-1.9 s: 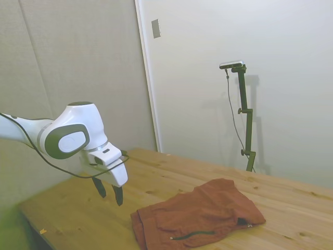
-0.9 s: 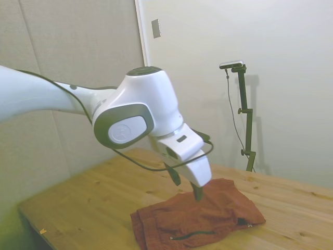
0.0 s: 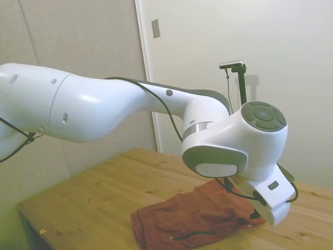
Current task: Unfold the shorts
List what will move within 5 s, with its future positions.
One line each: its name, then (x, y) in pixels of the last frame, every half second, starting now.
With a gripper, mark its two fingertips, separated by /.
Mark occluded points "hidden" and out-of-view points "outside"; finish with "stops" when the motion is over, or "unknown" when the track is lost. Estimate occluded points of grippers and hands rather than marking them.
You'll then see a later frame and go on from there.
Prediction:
rust-orange shorts: (197, 215) (197, 215) (197, 215) (197, 215) (197, 215) (197, 214) (199, 210) (199, 200) (198, 195) (199, 199) (199, 201)
gripper: (253, 217)/(232, 193) (255, 224)/(236, 200) (248, 227)/(231, 204) (243, 223)/(231, 207) (239, 220)/(233, 213) (231, 198)/(230, 198) (211, 163)/(211, 163) (197, 140)/(197, 140) (194, 131)/(194, 131) (187, 140)/(187, 140) (179, 150)/(179, 150)

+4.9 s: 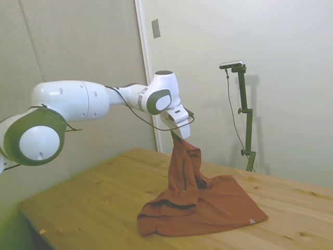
gripper: (178, 147)/(178, 147) (182, 160)/(182, 160) (181, 157)/(178, 154) (180, 156)/(172, 151) (177, 158)/(165, 153) (189, 187)/(172, 180) (193, 202)/(174, 192) (205, 207)/(187, 195) (202, 209)/(185, 197) (197, 208)/(186, 200) (188, 199)/(185, 196)

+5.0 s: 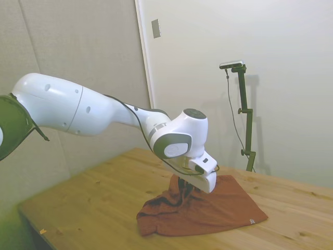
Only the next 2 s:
rust-orange shorts: (200, 205) (193, 200) (185, 199) (178, 200) (178, 200)
gripper: (188, 199)/(185, 196) (158, 170)/(158, 170) (121, 175)/(121, 175) (121, 189)/(121, 189) (120, 194)/(115, 193)

